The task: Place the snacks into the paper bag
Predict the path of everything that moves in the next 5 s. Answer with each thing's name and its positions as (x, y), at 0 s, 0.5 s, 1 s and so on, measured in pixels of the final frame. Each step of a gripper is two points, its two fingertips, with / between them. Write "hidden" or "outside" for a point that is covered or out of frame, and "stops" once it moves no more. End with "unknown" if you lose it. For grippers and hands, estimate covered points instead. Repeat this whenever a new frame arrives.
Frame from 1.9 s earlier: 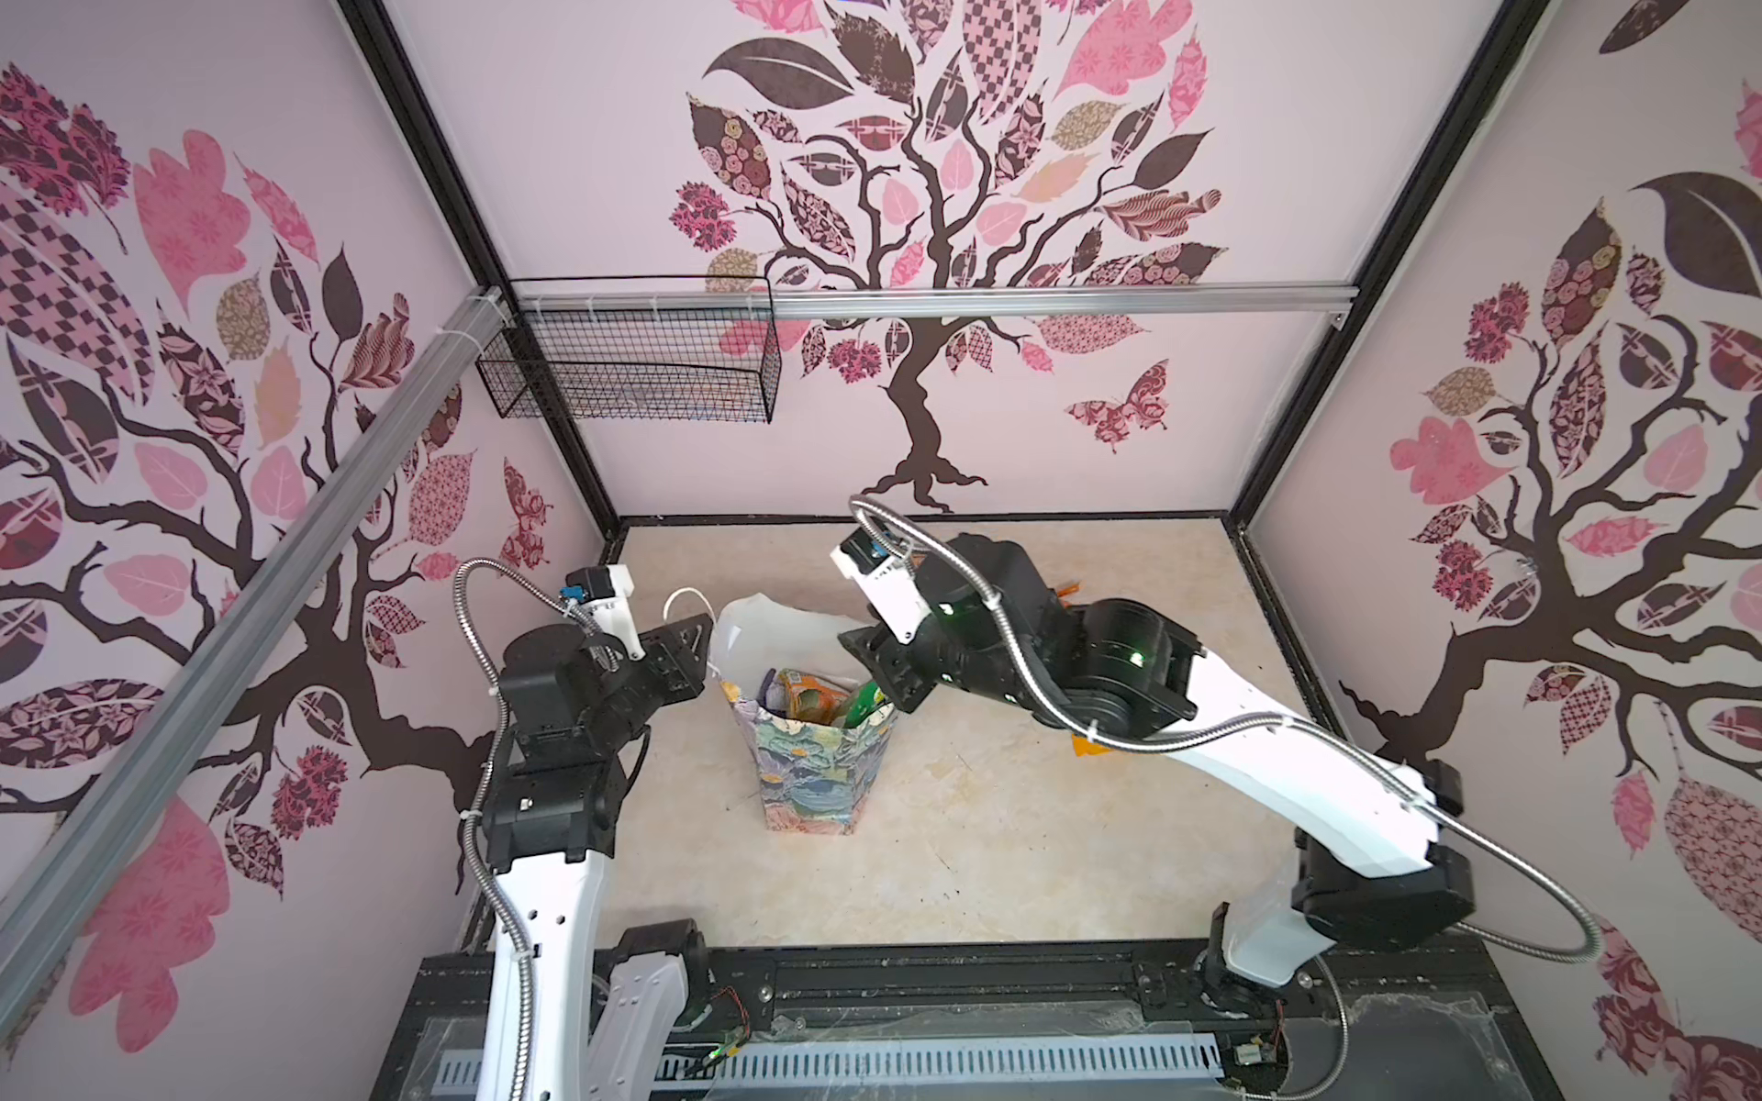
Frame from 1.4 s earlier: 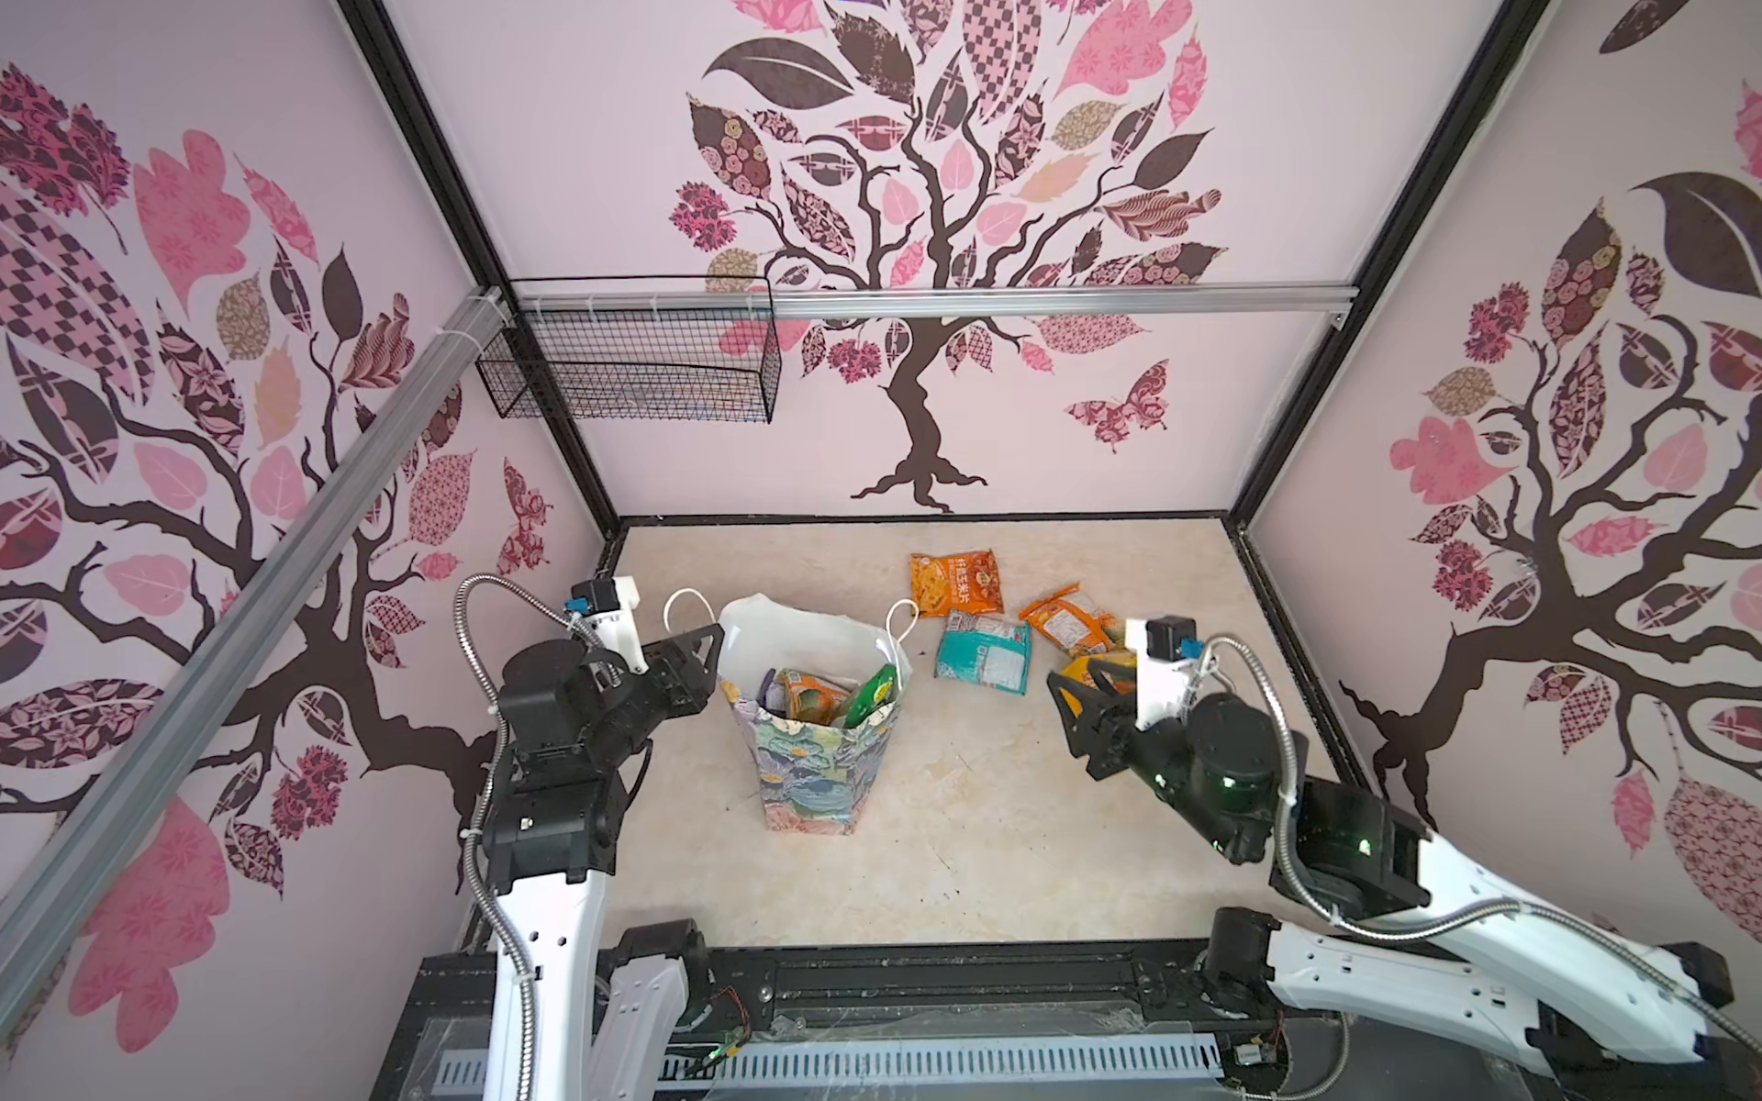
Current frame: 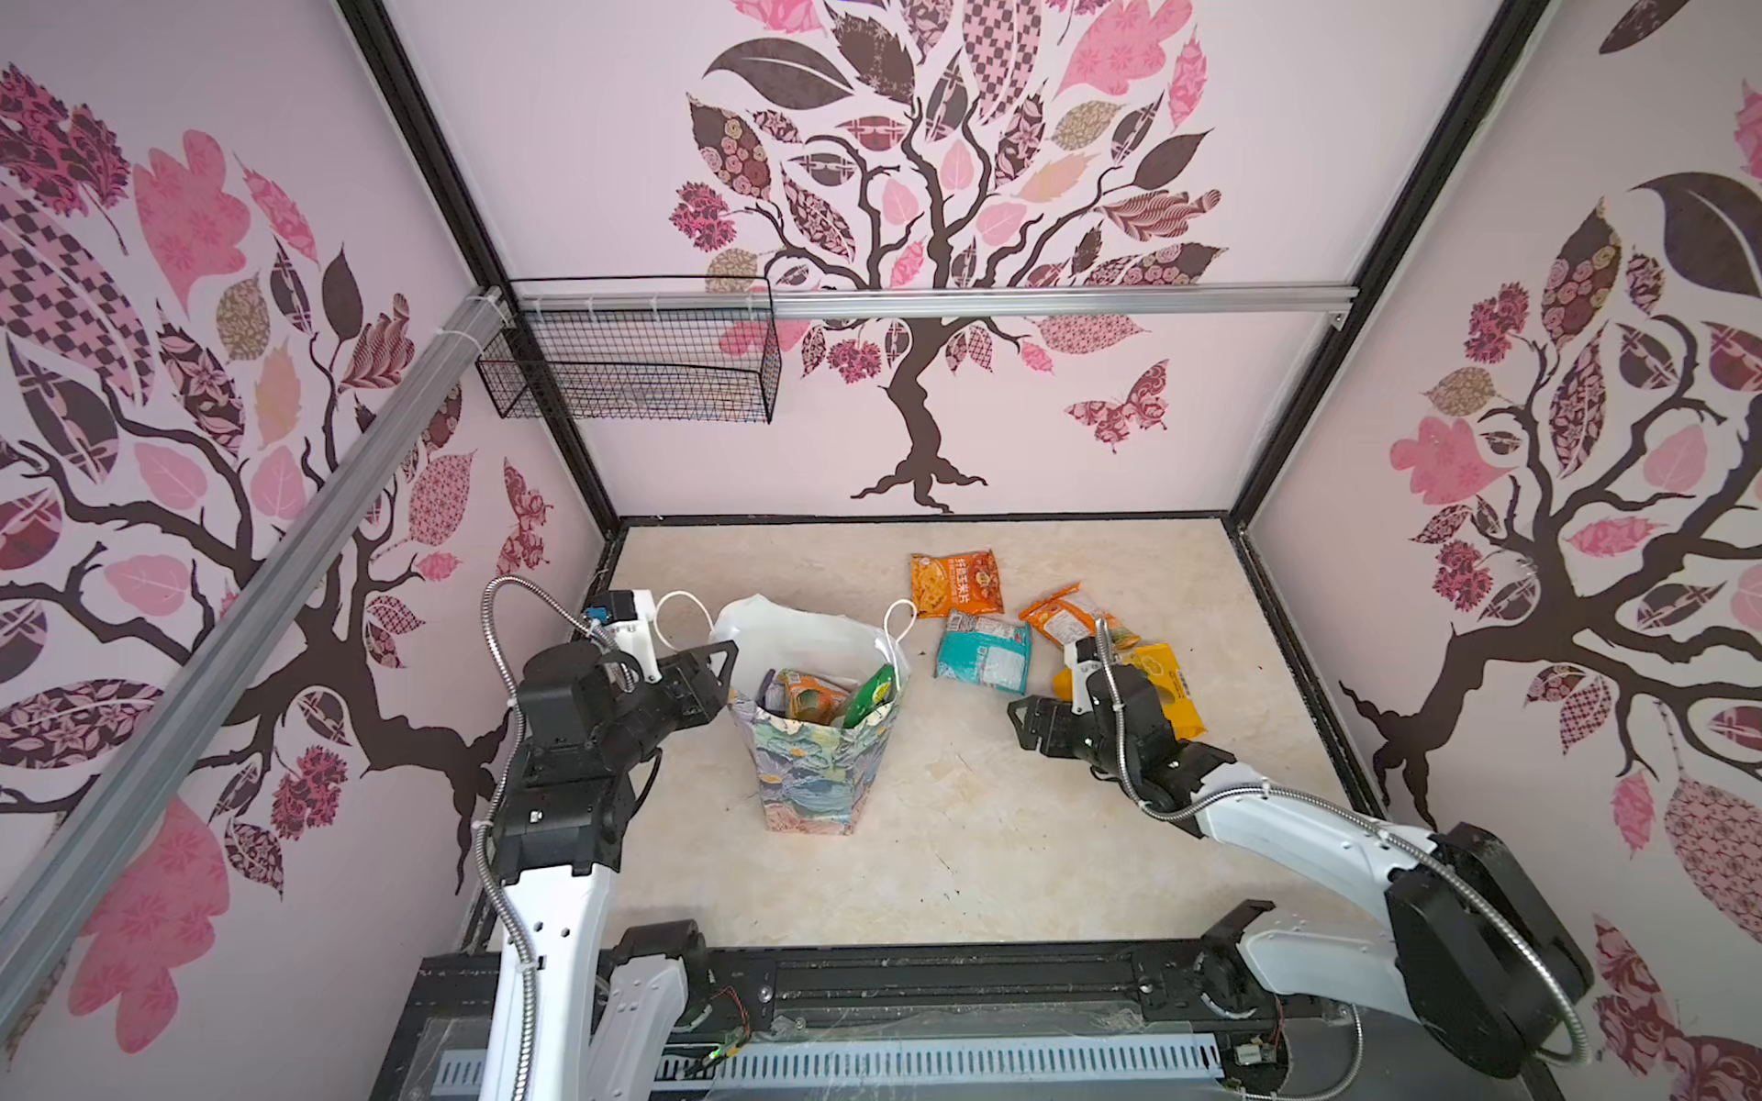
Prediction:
teal snack pouch: (983, 652) (983, 652) (983, 654) (983, 655) (983, 660) (983, 686) stops
right gripper: (1008, 705)/(1021, 740) (993, 666)/(1006, 696) (975, 619)/(984, 650) (957, 600)/(962, 629) (947, 616)/(952, 643) (953, 651)/(969, 674) (992, 674)/(1014, 707) (1006, 714)/(1024, 743) (1012, 735)/(1028, 762) (1004, 736)/(1021, 762) (994, 733)/(1009, 757)

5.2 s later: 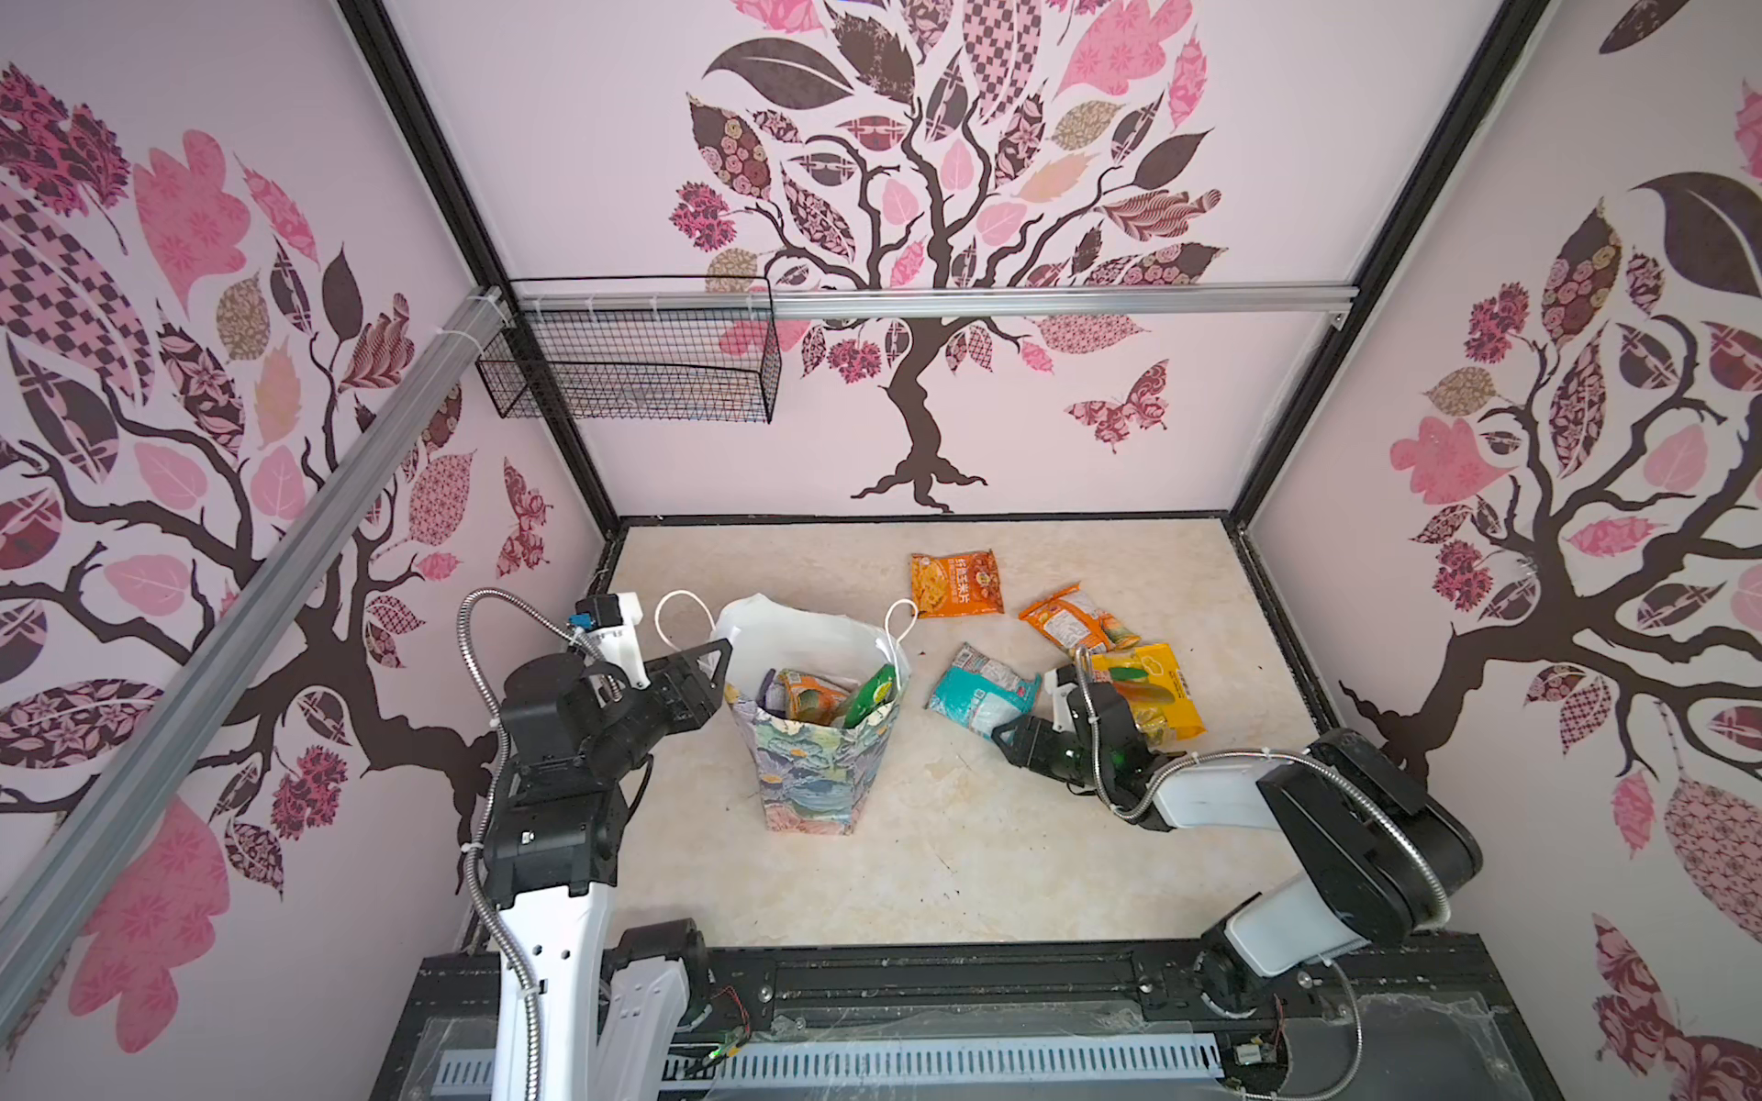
teal snack pouch: (983, 694) (980, 691) (988, 697) (1002, 705) (1021, 716) (1010, 716) (991, 699) (983, 654) (980, 600) (913, 598) (820, 638)
right gripper: (991, 729)/(1005, 754) (991, 727)/(1002, 743) (1007, 733)/(1012, 743) (1021, 730)/(1024, 738) (1035, 721)/(1038, 729) (1024, 716)/(1027, 724) (1010, 696)/(1013, 705) (1005, 648)/(1007, 656) (1003, 593)/(1006, 601) (938, 593)/(941, 601) (835, 633)/(838, 641)

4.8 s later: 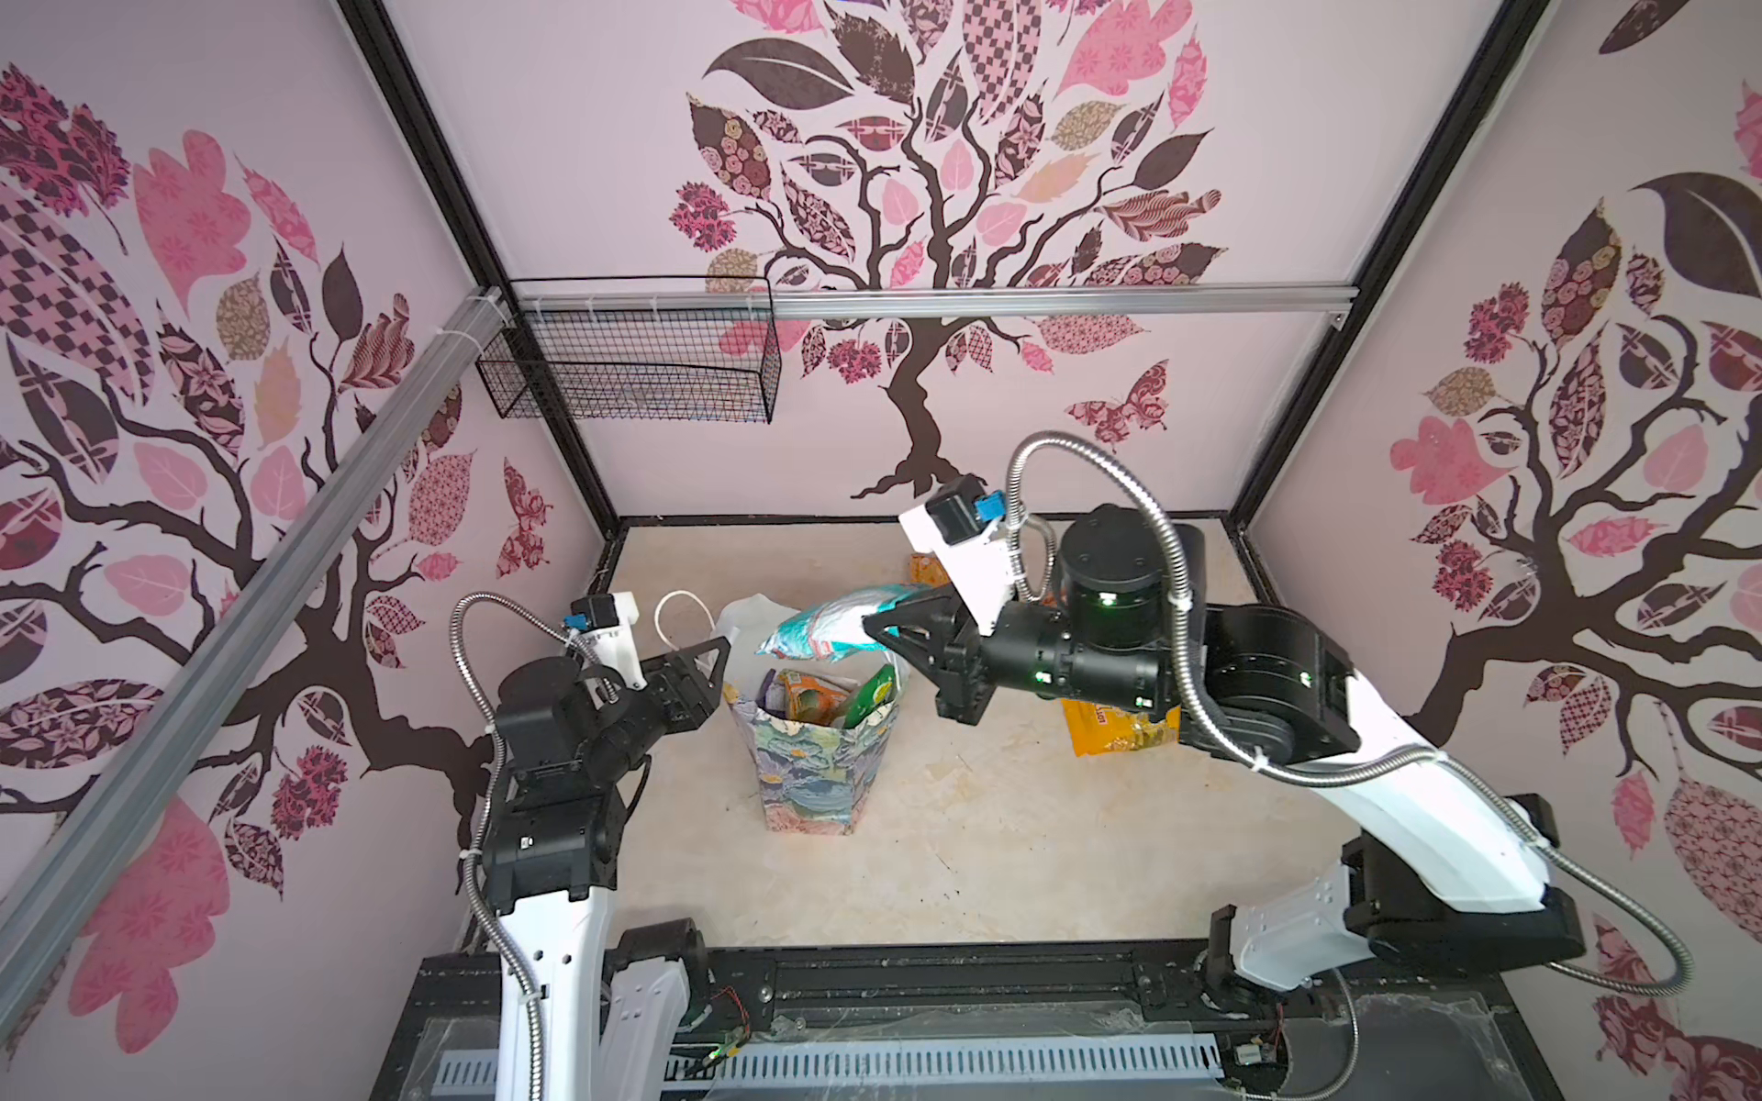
teal snack pouch: (837, 625) (801, 653) (798, 636) (792, 642) (797, 634) (798, 647) (803, 674) (815, 697) stops
right gripper: (862, 619)/(864, 628) (805, 648)/(808, 656) (807, 619)/(809, 628) (801, 617)/(804, 626) (807, 603)/(809, 612) (801, 618)/(807, 628) (788, 641)/(802, 658) (781, 655)/(804, 681) (875, 624)/(895, 653) (995, 581)/(1010, 614) (1008, 581)/(1015, 619)

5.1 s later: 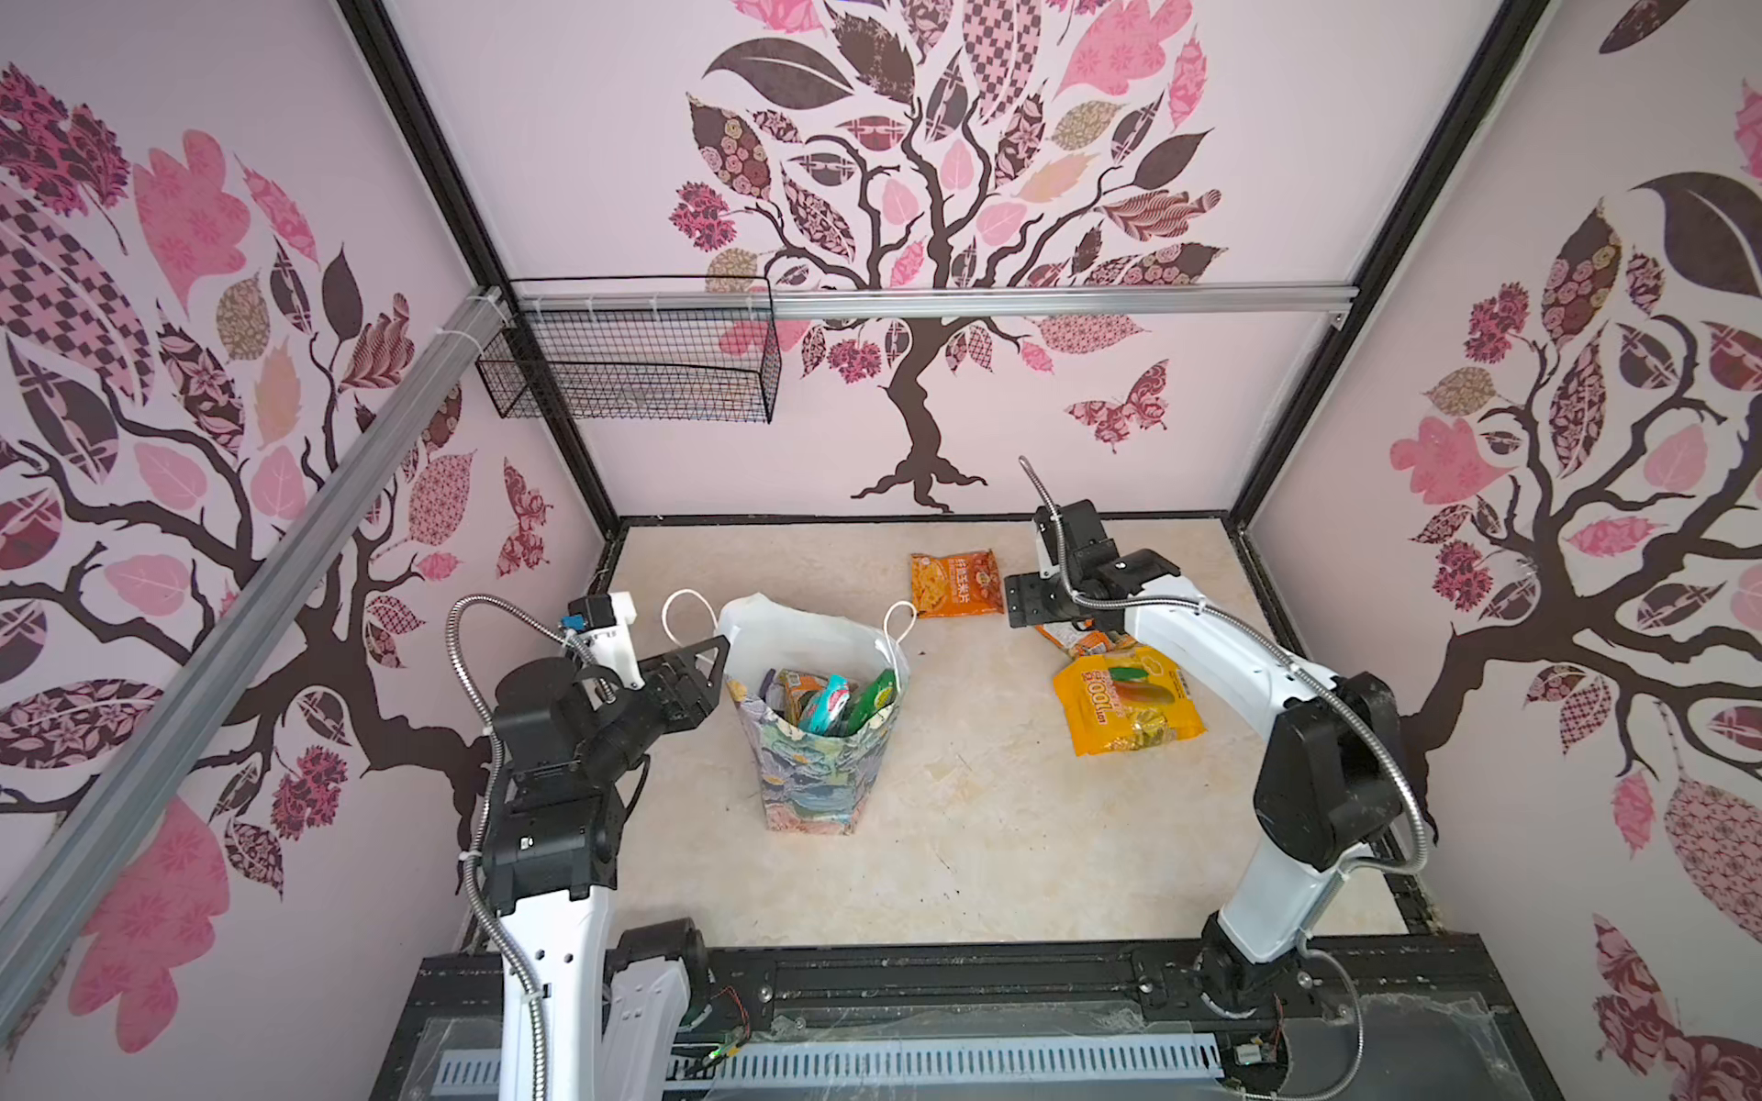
orange and white snack pouch: (1071, 625) (1071, 625) (1073, 629) (1059, 648) (1036, 678) (1021, 694) (1021, 689) (1018, 704) (1002, 743) stops
right gripper: (1005, 584)/(1010, 622) (1030, 573)/(1032, 608) (1028, 576)/(1030, 610) (1007, 607)/(1014, 636) (975, 654)/(988, 677) (965, 672)/(979, 694) (988, 646)/(995, 674) (979, 676)/(992, 704) (987, 723)/(1008, 756) (1018, 725)/(1026, 760) (1023, 732)/(1031, 768)

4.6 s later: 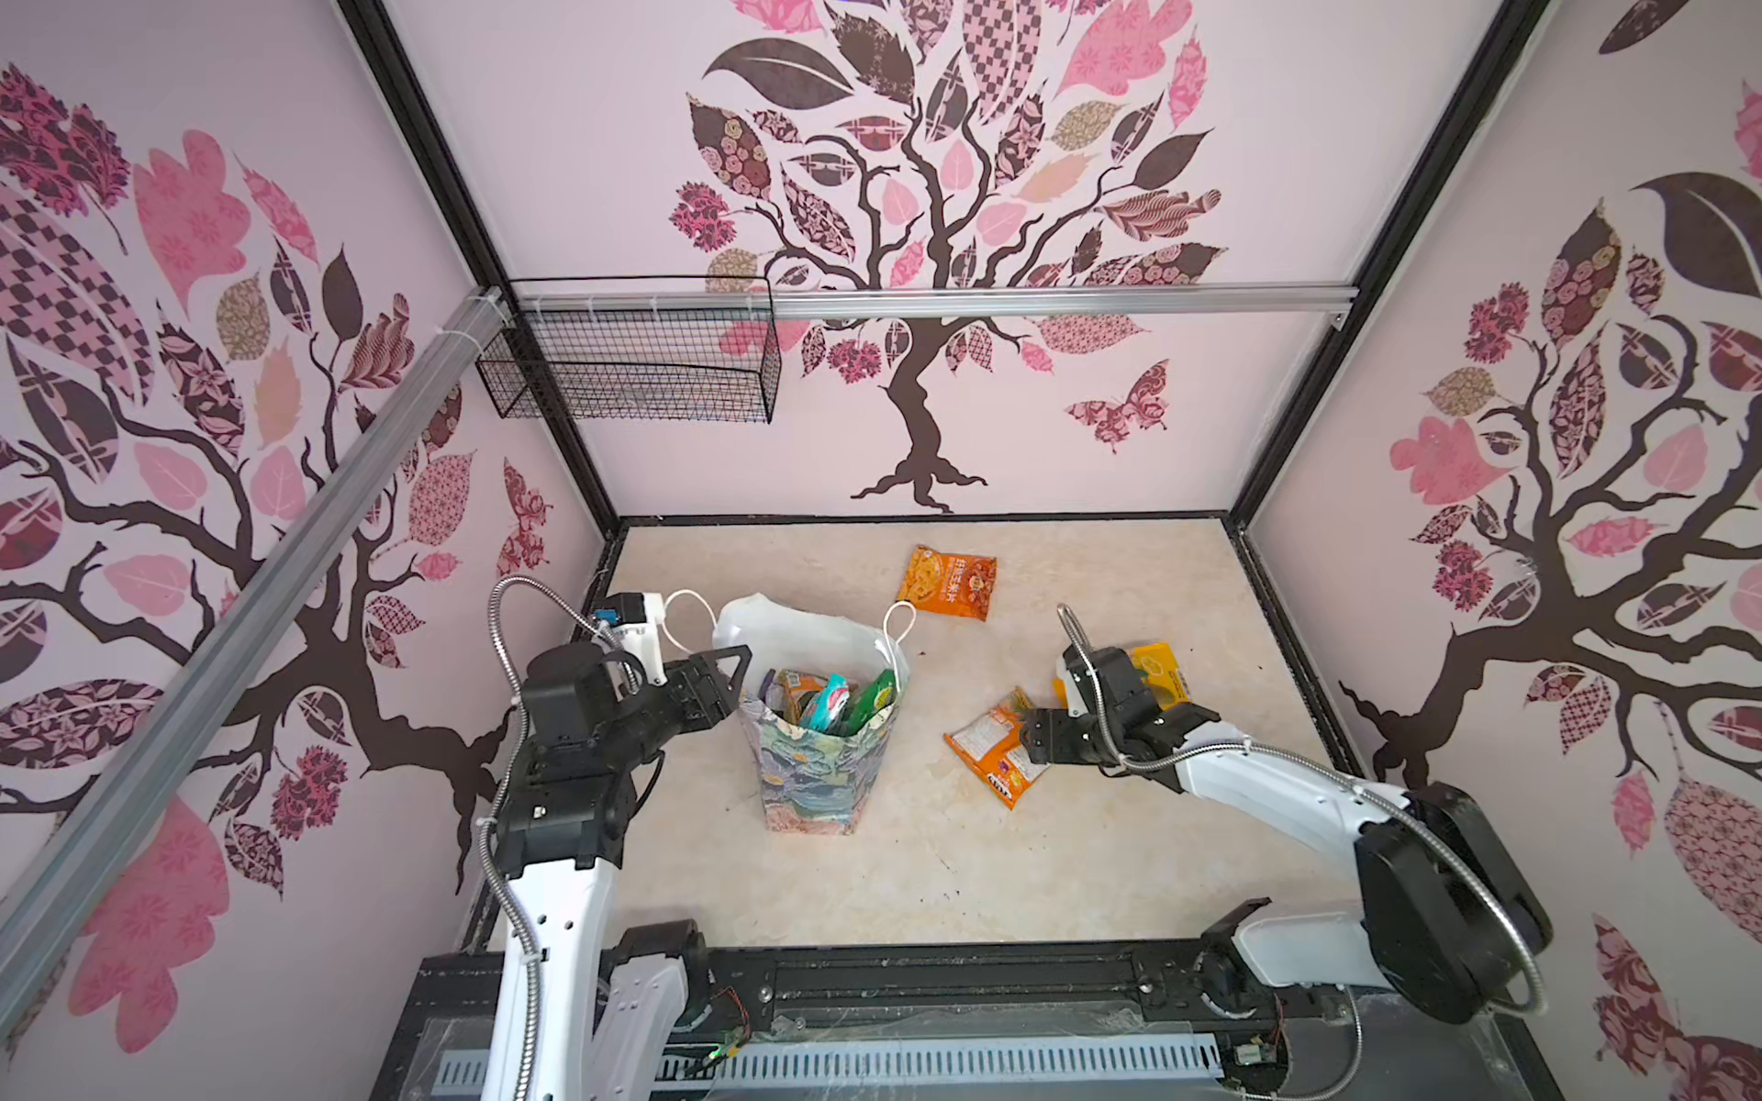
orange and white snack pouch: (1002, 746) (995, 753) (987, 761) (983, 765) (983, 765) (983, 765) (983, 766) (987, 770) (996, 766) (1001, 749) (996, 694)
right gripper: (1024, 724)/(1030, 760) (1023, 734)/(1032, 770) (1022, 745)/(1034, 781) (1020, 759)/(1035, 792) (1016, 772)/(1033, 796) (1014, 773)/(1028, 790) (1018, 773)/(1025, 783) (1027, 769)/(1030, 777) (1030, 760)/(1032, 768) (1028, 738)/(1031, 746) (1021, 686)/(1024, 694)

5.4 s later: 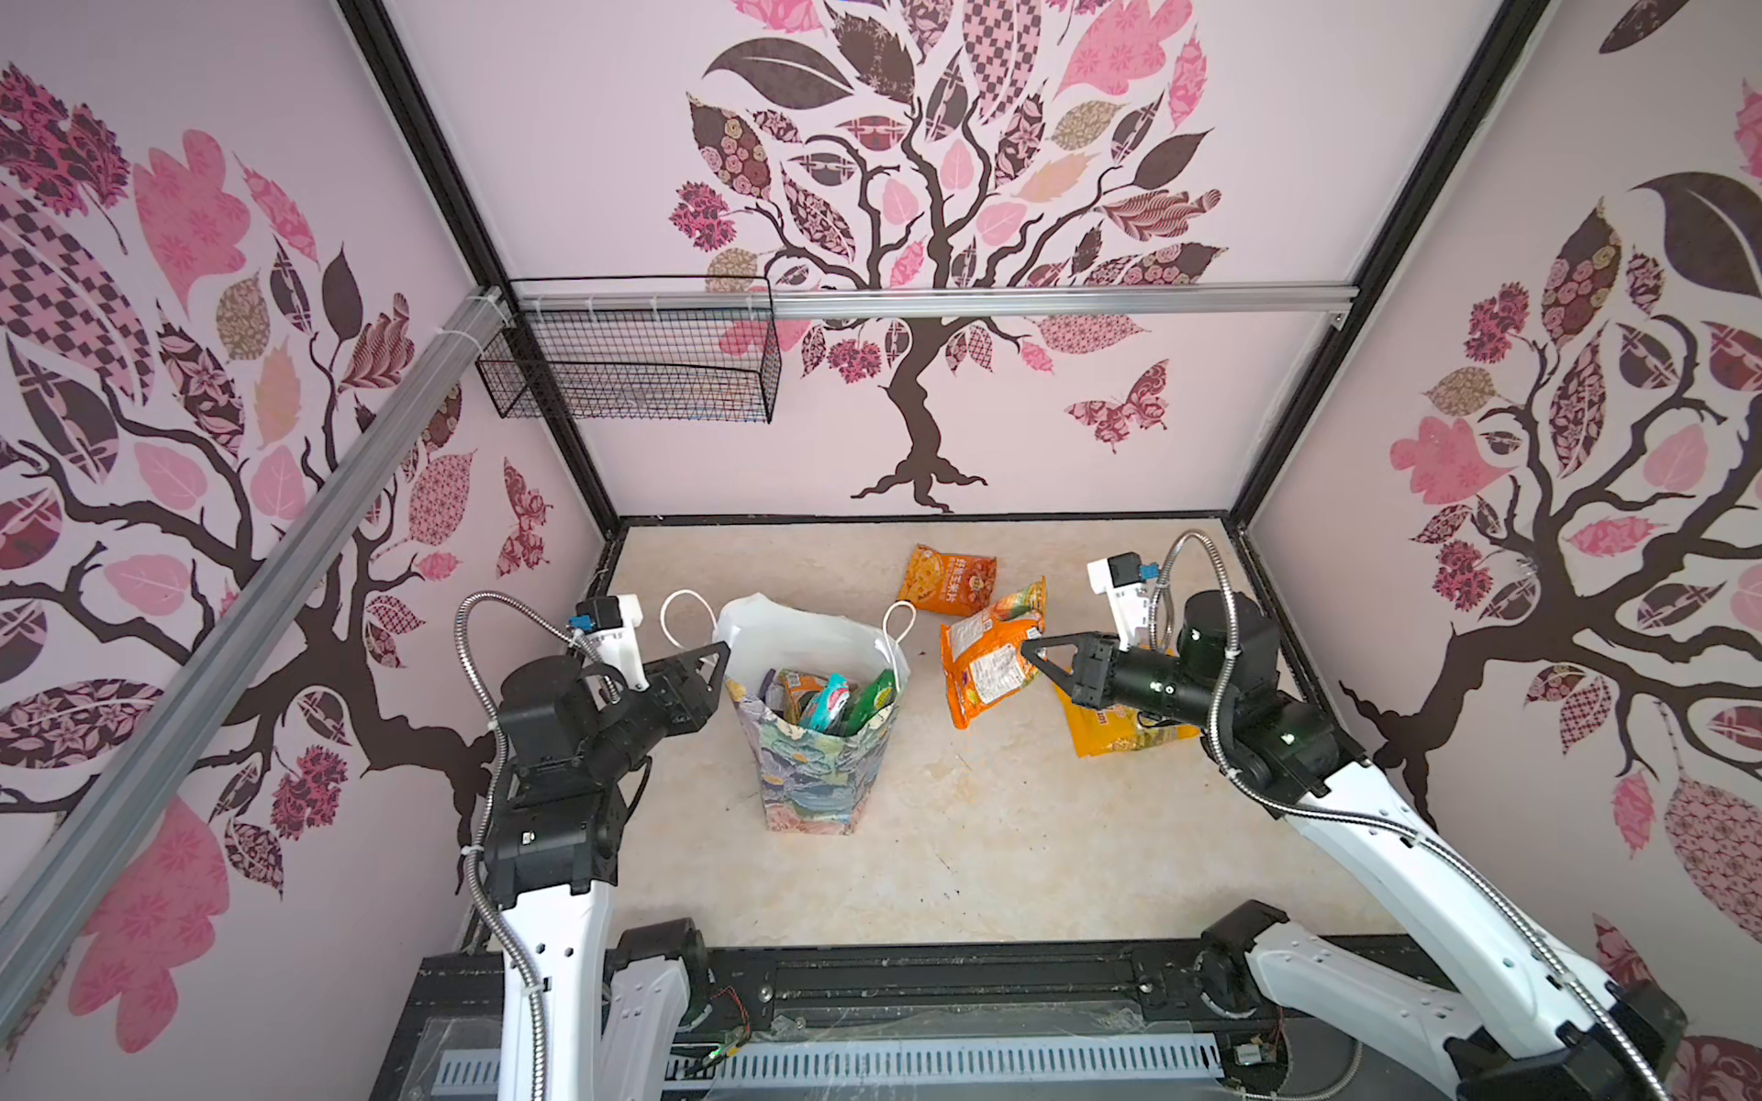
orange and white snack pouch: (994, 652) (992, 602) (945, 570) (887, 586) (842, 612) (817, 639) (810, 651) (801, 661) (787, 687) (780, 705) (781, 705)
right gripper: (1021, 644)/(1024, 652) (1024, 594)/(1026, 602) (984, 557)/(987, 565) (924, 566)/(925, 574) (870, 590)/(870, 598) (835, 615)/(835, 623) (823, 633)/(825, 642) (807, 647)/(810, 658) (792, 643)/(809, 639) (838, 630)/(862, 628) (923, 624)/(940, 646)

